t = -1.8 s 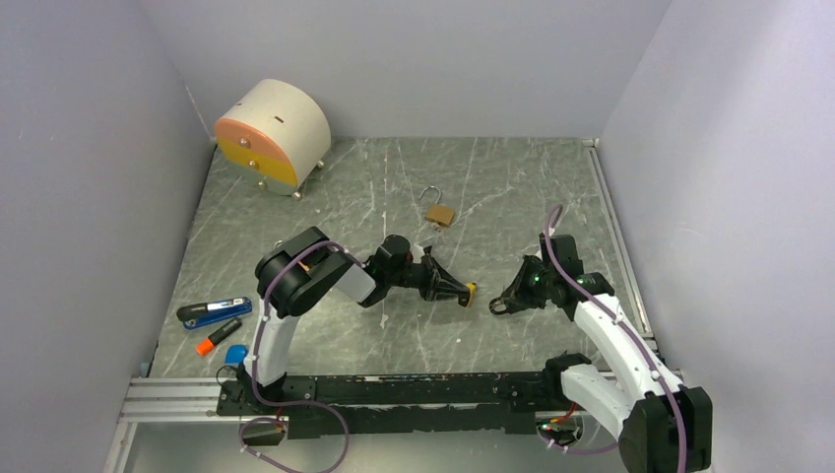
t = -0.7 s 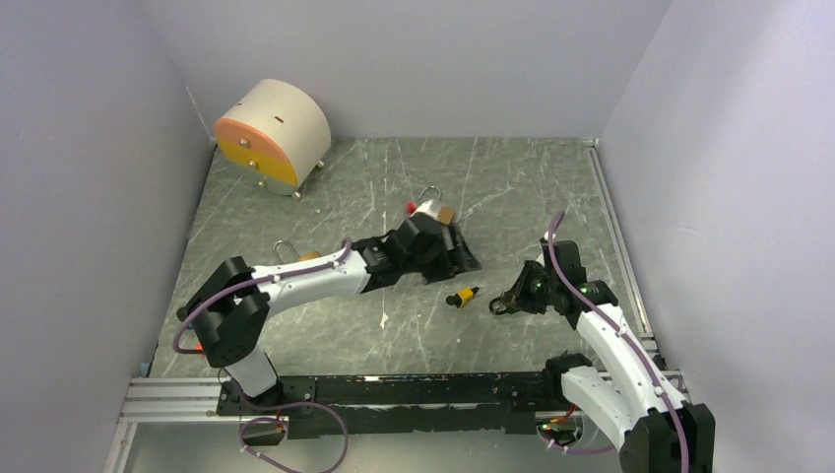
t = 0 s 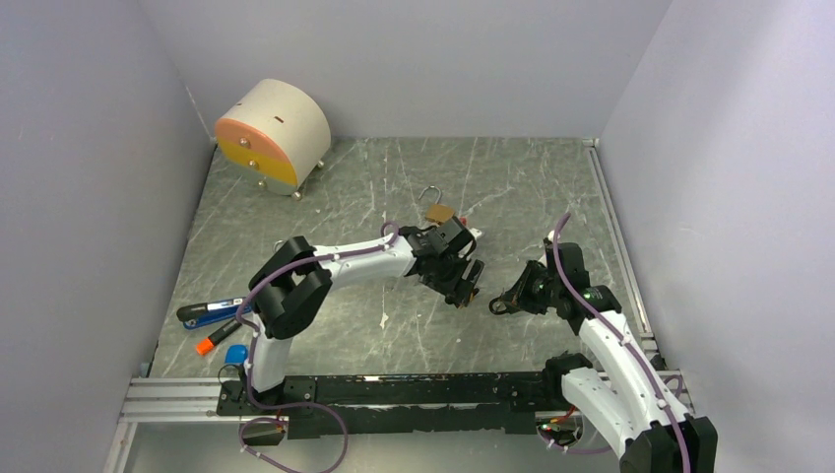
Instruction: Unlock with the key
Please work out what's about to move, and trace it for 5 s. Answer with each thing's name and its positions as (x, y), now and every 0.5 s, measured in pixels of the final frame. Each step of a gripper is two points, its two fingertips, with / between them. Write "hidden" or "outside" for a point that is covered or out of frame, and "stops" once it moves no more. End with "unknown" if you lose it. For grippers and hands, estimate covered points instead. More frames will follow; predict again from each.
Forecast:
yellow padlock: (462, 297) (461, 298) (459, 262) (457, 217) (457, 196) stops
silver keys on ring: hidden hidden hidden (466, 250) (462, 235) (460, 223) (459, 218) stops
robot's left gripper: (442, 291)/(467, 304) (458, 292)/(471, 300) (458, 294)/(467, 296) (454, 211)/(458, 204) (459, 196)/(459, 187) stops
robot's right gripper: (504, 299)/(504, 299) (504, 300)/(504, 300) (499, 296)/(499, 296) (472, 260)/(472, 260) (466, 232)/(466, 232) (464, 223)/(464, 223) (463, 216)/(463, 216) (462, 217)/(462, 217) (462, 219)/(462, 219) (462, 216)/(462, 216) (463, 212)/(463, 212)

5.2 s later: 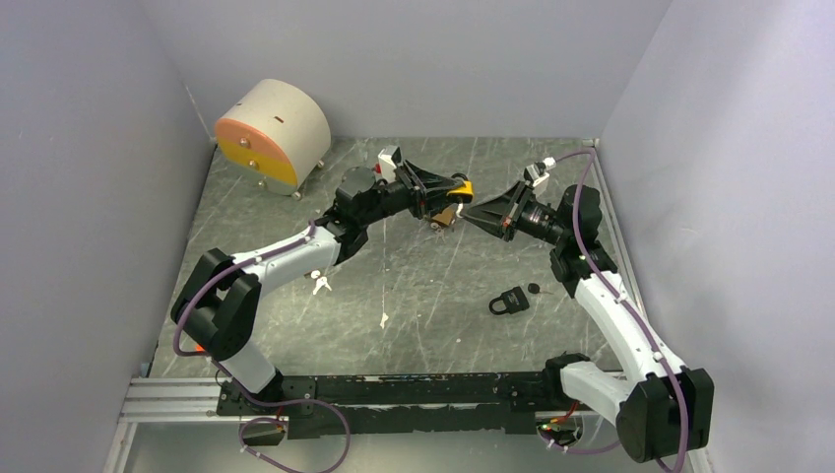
yellow padlock: (461, 189) (461, 188) (461, 195) (459, 185) (461, 181) (466, 184) (468, 185) (467, 184) (460, 170) (455, 158) (459, 170)
silver keys on ring: (459, 212) (460, 211) (462, 214) (463, 203) (467, 201) (471, 205) (472, 206) (471, 205) (464, 189) (459, 178) (463, 192)
robot's left gripper: (462, 192)/(462, 183) (464, 193)/(464, 184) (463, 198)/(464, 189) (461, 187)/(460, 179) (469, 185)/(467, 177) (470, 189)/(468, 181) (470, 191)/(469, 183) (470, 189)/(469, 181) (463, 173)/(461, 166) (459, 162)/(456, 154) (454, 165)/(451, 159)
robot's right gripper: (462, 211)/(462, 211) (462, 207)/(462, 207) (467, 211)/(467, 211) (467, 197)/(467, 197) (472, 193)/(472, 196) (475, 194)/(476, 208) (477, 201)/(478, 204) (475, 199)/(475, 199) (467, 181)/(467, 181) (462, 168)/(462, 168) (456, 174)/(457, 175)

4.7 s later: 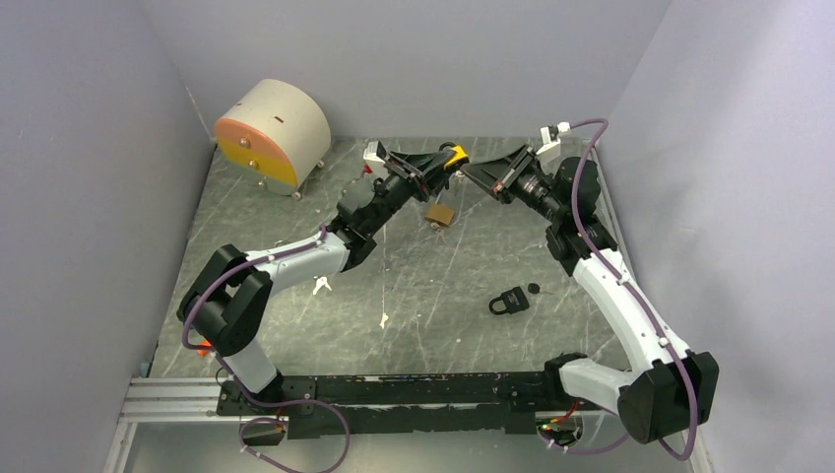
yellow padlock: (454, 157) (462, 177) (465, 186) (464, 184) (459, 177) (464, 171) (470, 168) (464, 177) (456, 203) (460, 220) (459, 224)
silver keys on ring: (458, 176) (466, 200) (469, 212) (468, 209) (465, 200) (470, 196) (475, 196) (465, 207) (449, 238) (447, 254) (446, 254)
robot's left gripper: (459, 161)/(455, 153) (460, 176)/(458, 170) (468, 188)/(467, 183) (467, 187)/(465, 182) (463, 181)/(462, 176) (465, 176)/(463, 172) (481, 165)/(476, 164) (456, 167)/(453, 171) (457, 212)/(458, 217) (460, 221)/(459, 226) (463, 223)/(463, 228)
robot's right gripper: (462, 168)/(462, 168) (458, 185)/(458, 190) (475, 208)/(477, 212) (474, 203)/(474, 203) (466, 195)/(466, 195) (469, 189)/(469, 189) (484, 182)/(484, 182) (485, 193)/(473, 201) (492, 186)/(493, 184) (482, 190)/(483, 186) (471, 193)/(471, 187)

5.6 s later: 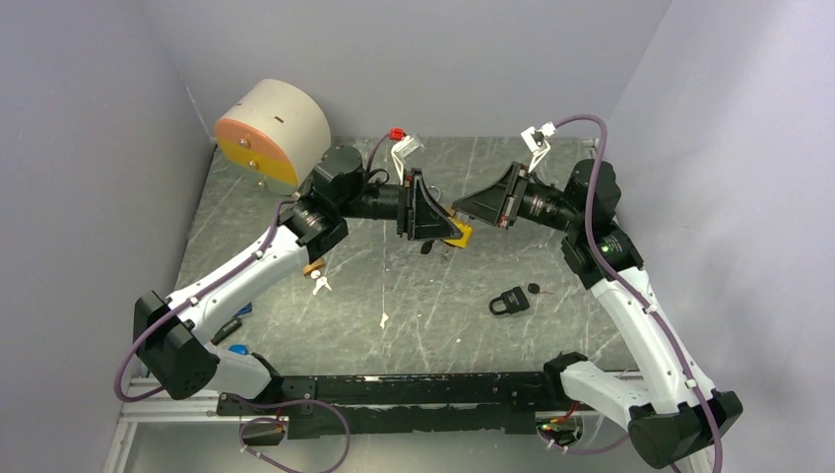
yellow padlock: (458, 229) (440, 237) (410, 249) (385, 246) (369, 244) (369, 244) hidden hidden hidden hidden hidden
silver keys on ring: (445, 255) (441, 259) hidden hidden (359, 262) (363, 261) hidden hidden hidden hidden hidden
black padlock: (509, 302) (509, 302) (509, 302) (509, 302) (509, 302) (509, 302) (508, 303) (502, 305) (460, 313) stops
robot's left gripper: (459, 227)/(461, 232) (432, 236)/(437, 242) (401, 246)/(407, 253) (348, 251)/(357, 254) (353, 240)/(367, 243) (360, 236)/(392, 241) (380, 259)/(408, 262) (388, 266)/(414, 270) stops
robot's right gripper: (455, 203)/(456, 202) (440, 222)/(442, 222) (444, 223)/(465, 232) (478, 232)/(498, 243) (486, 257)/(504, 267) (515, 268)/(536, 281) (528, 284)/(547, 298) (521, 300)/(526, 305) (496, 287)/(506, 295) (535, 279)/(550, 295) (536, 281)/(546, 293)

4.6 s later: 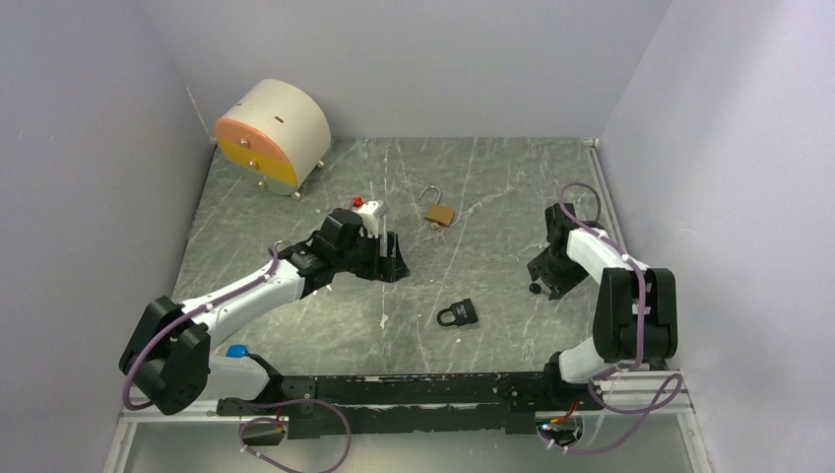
black-headed key: (536, 289) (534, 292) (527, 305) (526, 308) (518, 306) hidden hidden hidden hidden hidden hidden
robot's left gripper: (382, 267)/(408, 271) (382, 267)/(407, 272) (381, 269)/(407, 273) (382, 267)/(408, 272) (383, 268)/(409, 272) (394, 264)/(417, 261) (422, 265)/(435, 258) (426, 267)/(433, 263) (434, 261)/(434, 261) (441, 232)/(441, 232) (439, 216)/(439, 216)
robot's right gripper: (537, 281)/(552, 297) (537, 284)/(544, 292) (525, 300)/(532, 305) (519, 306)/(532, 313) (513, 306)/(521, 310) (477, 286)/(485, 288) (440, 286)/(448, 286) (429, 280)/(437, 279) (426, 276)/(437, 276) (427, 248)/(446, 250) (432, 234)/(436, 235)

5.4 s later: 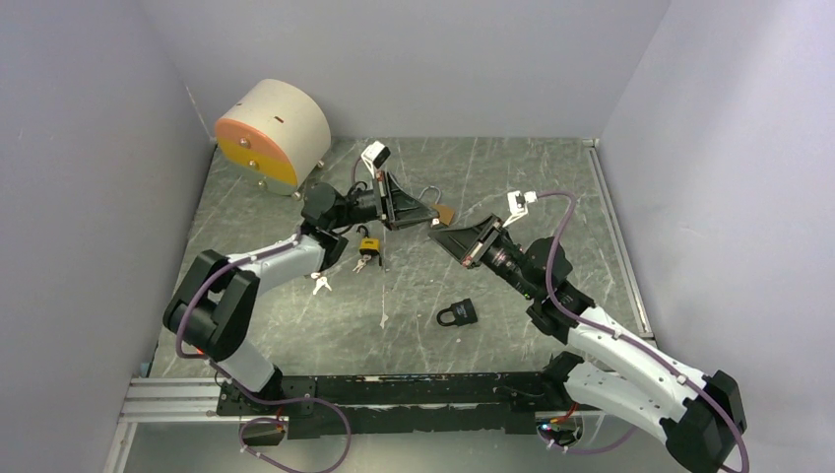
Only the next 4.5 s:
black padlock: (458, 314) (458, 314) (458, 314) (455, 312) (450, 310) (442, 305) (434, 300) (433, 299) (430, 301) (415, 304)
black-headed key: (434, 225) (447, 235) (494, 297) (494, 299) (490, 300) (477, 300) (461, 302) stops
robot's left gripper: (438, 213)/(438, 213) (419, 238)/(430, 234) (436, 318)/(448, 319) (447, 314)/(453, 315) (437, 308)/(455, 308) (433, 289)/(453, 290) (414, 279)/(445, 279) (404, 295)/(438, 287) (411, 303)/(442, 295) (411, 305)/(431, 304)
robot's right gripper: (432, 231)/(432, 231) (457, 249)/(457, 249) (489, 298)/(490, 299) (491, 306)/(492, 306) (489, 308)/(489, 308) (466, 312)/(467, 312) (460, 311)/(460, 311) (463, 313)/(463, 314) stops

